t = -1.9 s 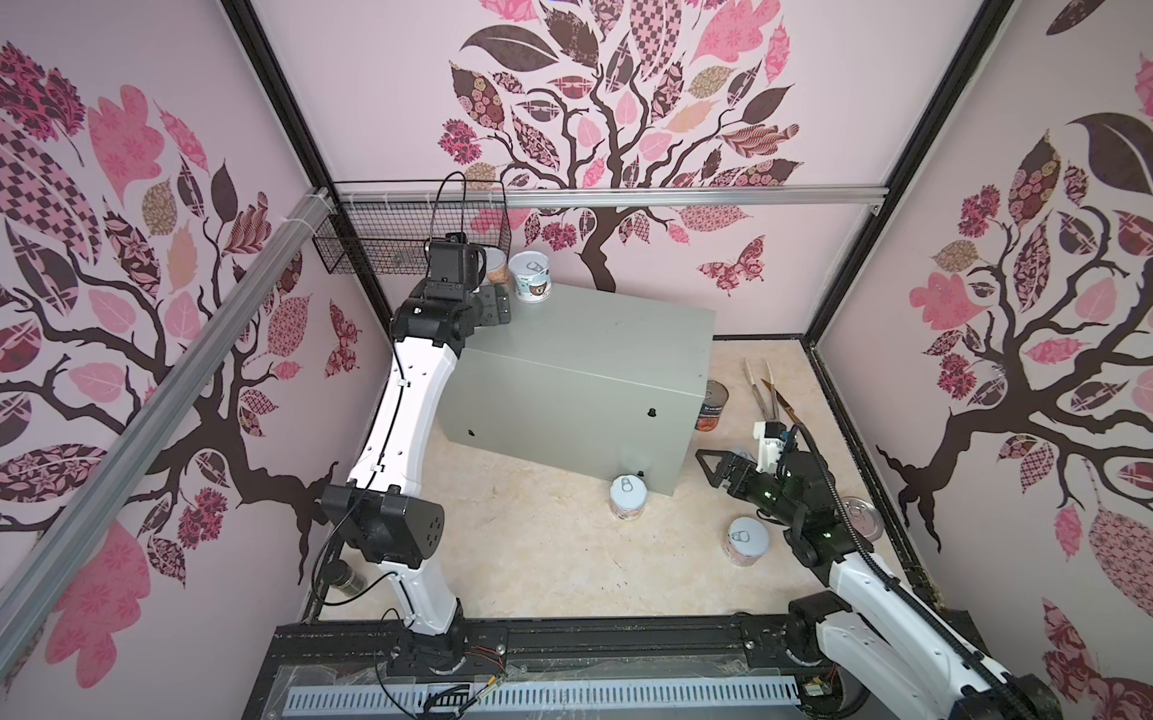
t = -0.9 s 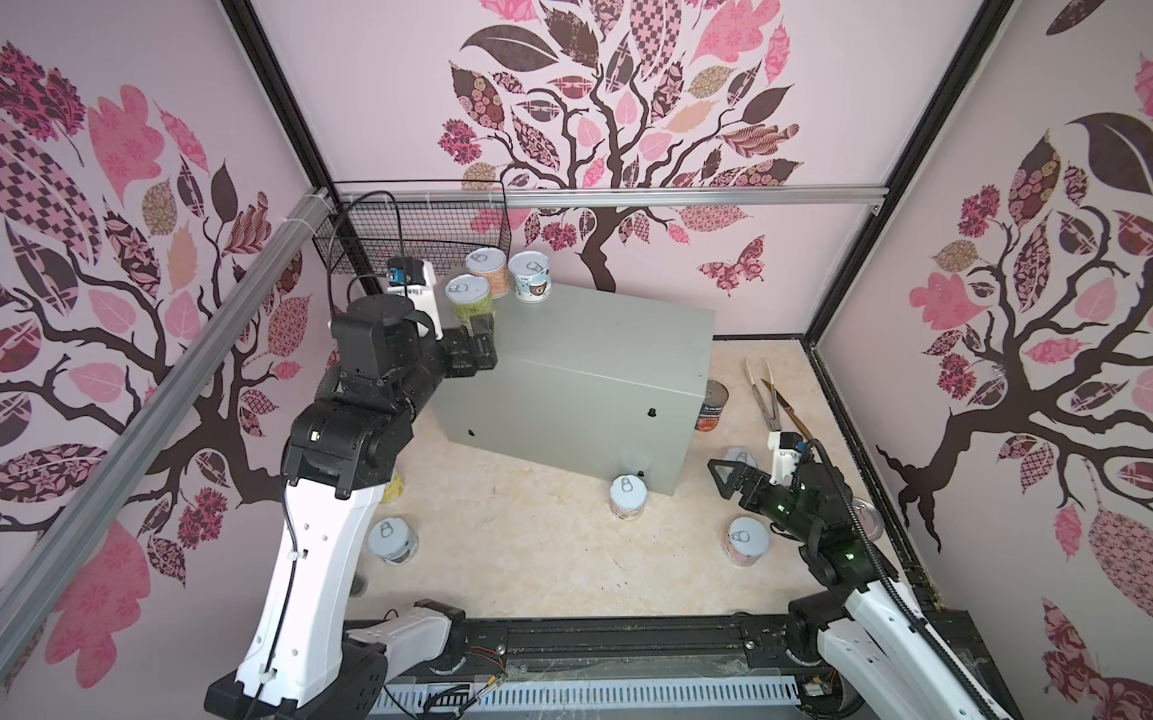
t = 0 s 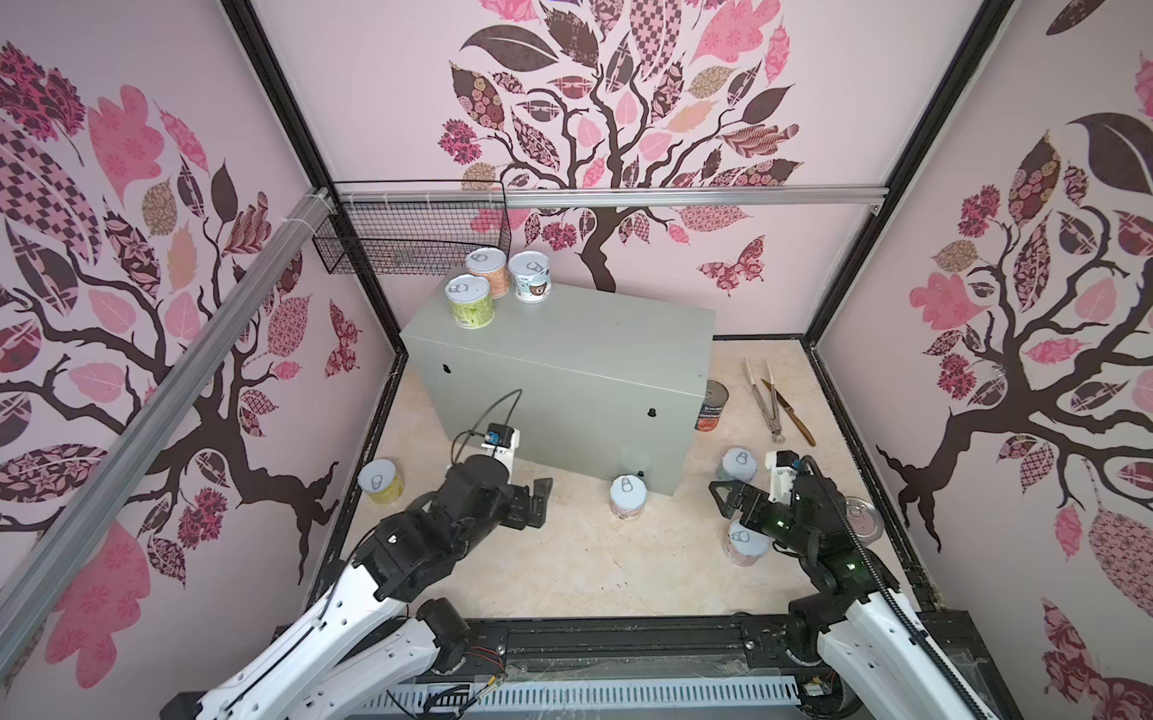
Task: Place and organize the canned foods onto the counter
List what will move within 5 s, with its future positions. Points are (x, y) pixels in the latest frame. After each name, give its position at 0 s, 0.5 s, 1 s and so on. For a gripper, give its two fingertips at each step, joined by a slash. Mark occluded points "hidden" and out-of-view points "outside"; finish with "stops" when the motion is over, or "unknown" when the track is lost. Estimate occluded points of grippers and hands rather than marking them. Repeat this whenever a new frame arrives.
white and pink patterned can: (627, 497) (627, 497) (627, 497) (627, 497) (627, 497) (627, 497) (629, 497) (629, 500) (628, 494) (608, 470) (585, 438)
robot's left gripper: (500, 470)/(550, 481) (534, 492)/(578, 504) (549, 493)/(590, 509) (582, 499)/(617, 523) (604, 493)/(637, 519) (616, 486)/(649, 511) (621, 484)/(651, 505) (619, 491)/(647, 510) (622, 483)/(652, 504) (603, 458)/(637, 480) (579, 429)/(618, 453)

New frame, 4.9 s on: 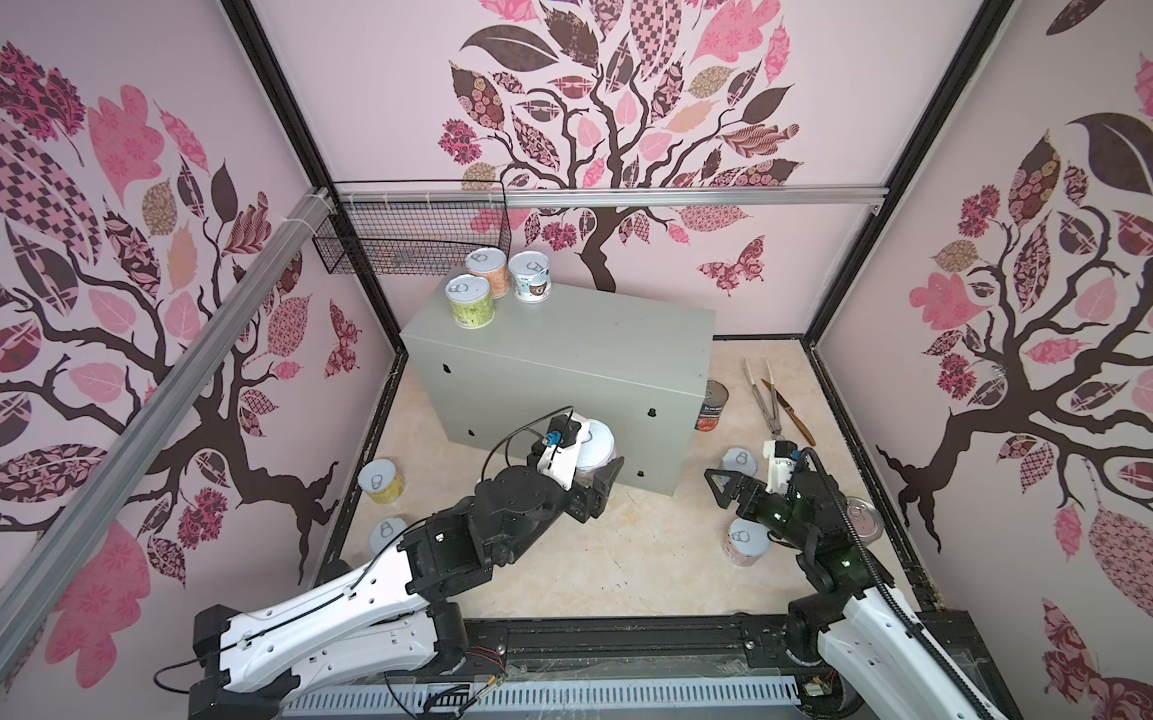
white and pink patterned can: (589, 448) (567, 398) (550, 357) (536, 322) (528, 301) hidden hidden (517, 310) stops
robot's left gripper: (582, 436)/(620, 459) (555, 396)/(598, 417) (524, 338)/(568, 351) (518, 310)/(560, 318) (491, 298)/(534, 302) (492, 303)/(534, 305) (493, 293)/(538, 294) (485, 284)/(537, 284) (480, 272)/(542, 276) (496, 339)/(557, 351) (533, 427)/(587, 445)
robot's right gripper: (705, 473)/(734, 483) (703, 468)/(731, 477) (700, 468)/(729, 476) (694, 470)/(723, 476) (689, 472)/(718, 476) (688, 474)/(717, 477) (688, 473)/(717, 477) (688, 473)/(717, 477) (694, 473)/(725, 479) (716, 478)/(754, 490) (724, 493)/(766, 511)

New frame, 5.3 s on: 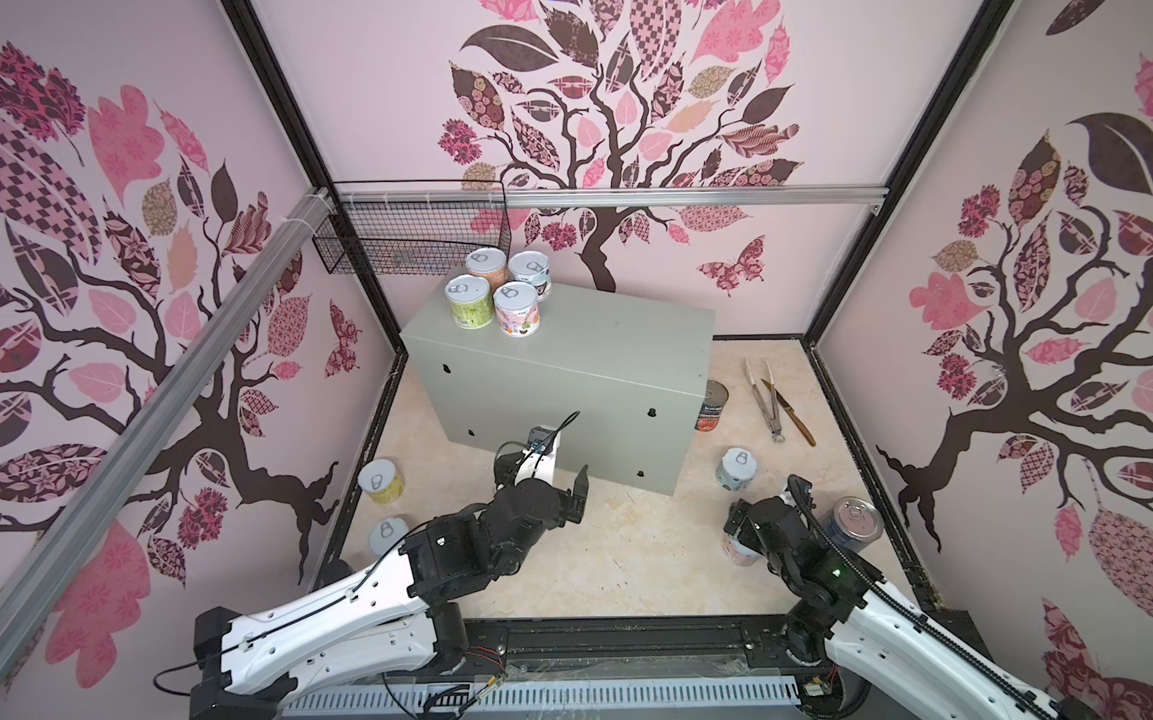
pink can: (746, 540) hidden hidden (724, 544) (708, 542) (704, 531) (711, 494) (702, 436) (664, 346) (633, 287) (612, 283)
robot's left gripper: (533, 451)/(586, 468) (528, 466)/(579, 481) (522, 475)/(572, 489) (515, 474)/(566, 486) (524, 476)/(574, 491) (522, 471)/(573, 488) (507, 439)/(562, 456) (484, 419)/(542, 438) (468, 395)/(530, 412) (476, 398)/(530, 400) (477, 433)/(527, 432)
robot's right gripper: (731, 506)/(775, 528) (719, 517)/(766, 533) (701, 529)/(748, 541) (693, 537)/(739, 544) (688, 538)/(725, 541) (678, 537)/(713, 536) (688, 502)/(725, 495) (671, 469)/(711, 447) (633, 357)/(675, 341) (603, 299)/(640, 290) (593, 301)/(626, 291)

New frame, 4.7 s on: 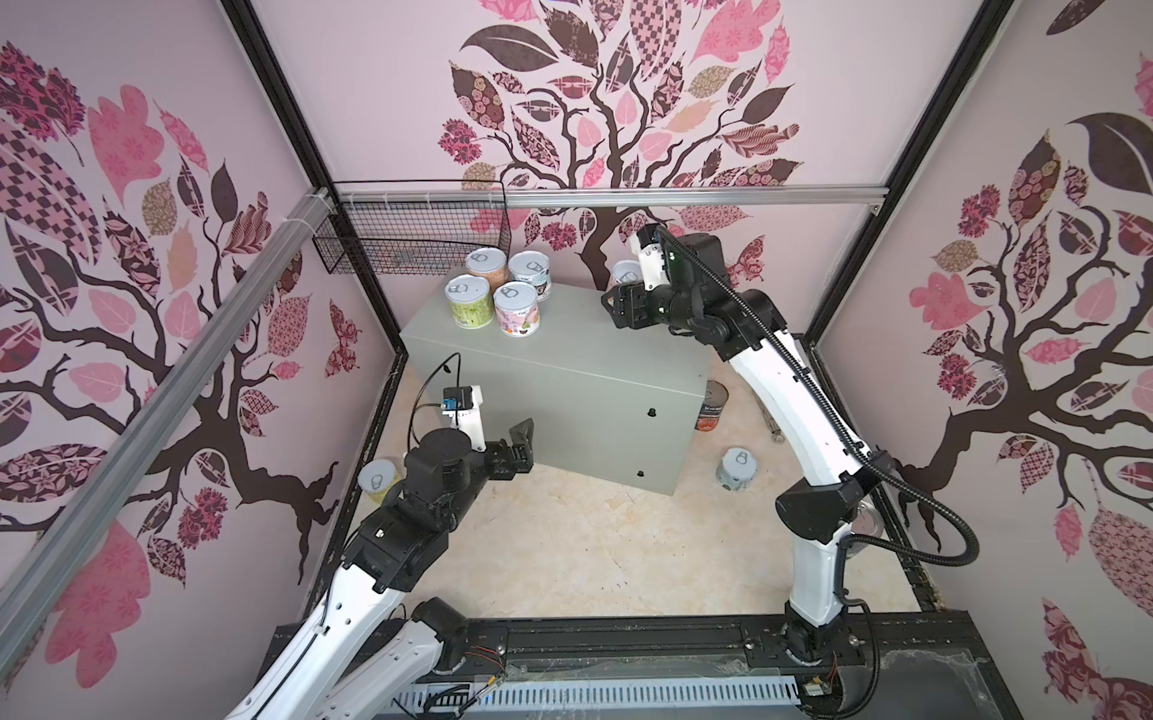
pink can: (627, 284) (602, 283) (585, 277) (568, 281) stops
robot's left gripper: (481, 422)/(532, 423) (480, 437)/(530, 437) (483, 438)/(532, 438) (483, 438)/(533, 438) (484, 438)/(533, 438) (484, 438)/(534, 438) (489, 439)/(538, 441) (502, 438)/(551, 444) (520, 445)/(569, 454) (535, 480)/(583, 491) (523, 491)/(570, 498)
robot's right gripper: (605, 298)/(640, 290) (581, 295)/(611, 284) (563, 290)/(592, 277) (546, 295)/(574, 278) (544, 300)/(575, 280) (542, 302)/(577, 277) (549, 306)/(585, 282) (584, 291)/(627, 266) (663, 330)/(716, 317) (721, 419)/(772, 426) (724, 454)/(769, 470)

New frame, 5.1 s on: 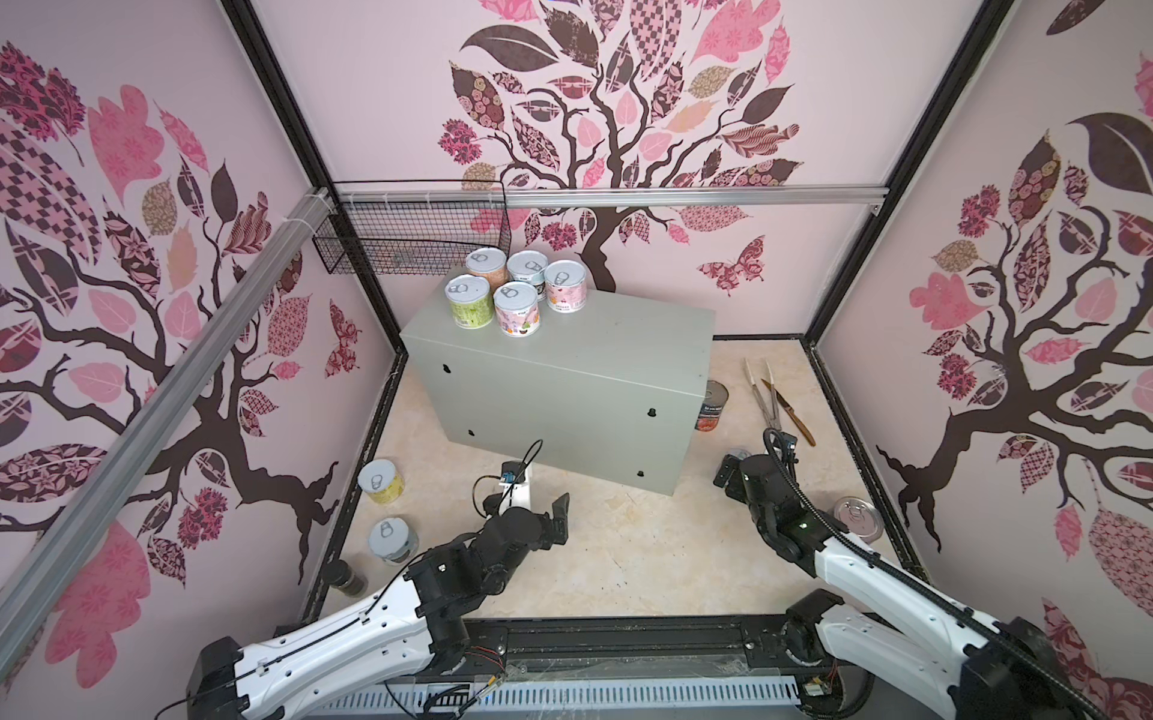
light blue can: (737, 468) (737, 468) hidden hidden hidden hidden hidden (782, 432) (779, 409) (757, 365) (701, 320)
robot's left gripper: (521, 492)/(568, 498) (518, 498)/(564, 504) (519, 500)/(564, 506) (519, 505)/(563, 511) (521, 504)/(565, 510) (522, 506)/(566, 512) (530, 499)/(575, 507) (521, 481)/(569, 492) (500, 464)/(550, 475) (486, 452)/(538, 464) (488, 448)/(533, 449)
robot's right gripper: (726, 458)/(770, 476) (720, 469)/(762, 487) (712, 459)/(754, 476) (701, 451)/(742, 467) (700, 451)/(737, 464) (706, 462)/(737, 472) (721, 444)/(752, 454) (737, 432)/(770, 440) (739, 408)/(772, 408) (720, 368)/(754, 362) (672, 327)/(706, 319)

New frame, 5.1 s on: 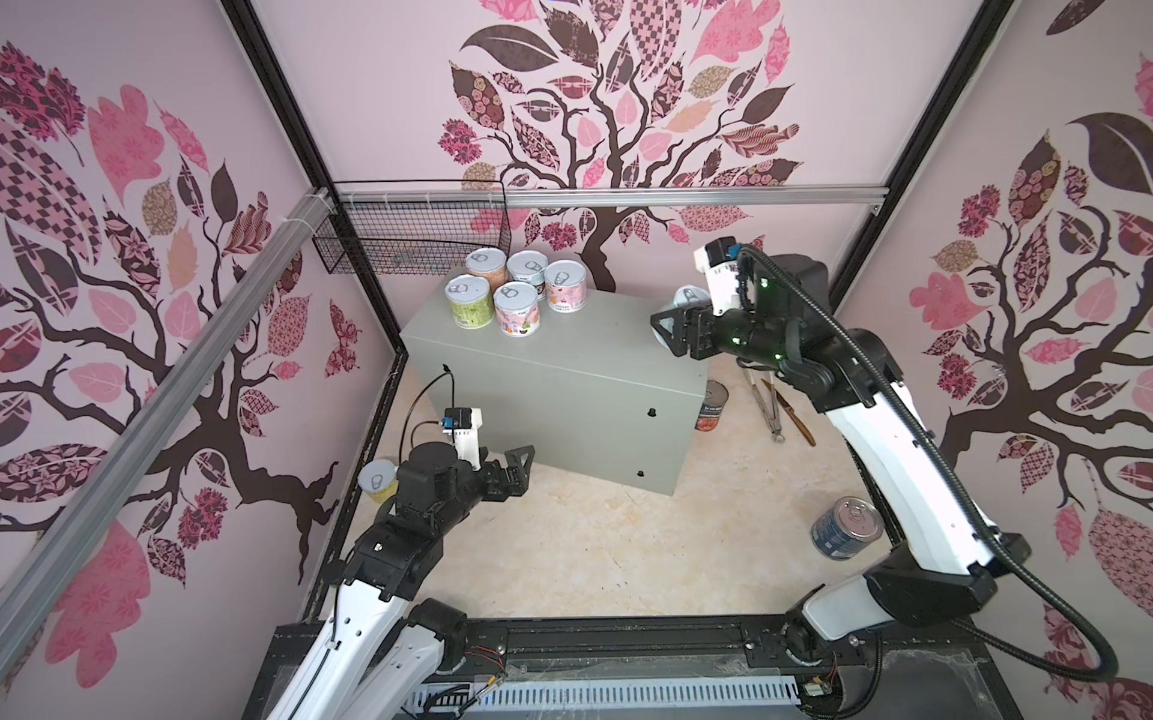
light blue can: (688, 311) (650, 315) (612, 318) (582, 320) (583, 320) (584, 320) (584, 320) (576, 320) (563, 318) stops
robot's left gripper: (489, 449)/(533, 450) (486, 450)/(531, 451) (483, 449)/(529, 450) (482, 450)/(527, 450) (482, 451)/(527, 449) (487, 452)/(531, 450) (488, 452)/(532, 451) (489, 451)/(532, 450) (488, 451)/(532, 450) (475, 457)/(521, 451) (432, 460)/(482, 441)
robot's right gripper: (654, 319)/(689, 309) (580, 329)/(613, 314) (563, 326)/(595, 311) (549, 330)/(590, 310) (577, 323)/(617, 303) (639, 325)/(655, 316) (616, 338)/(627, 329) (589, 339)/(600, 328) (572, 335)/(584, 324) (568, 333)/(584, 318) (592, 328)/(614, 310)

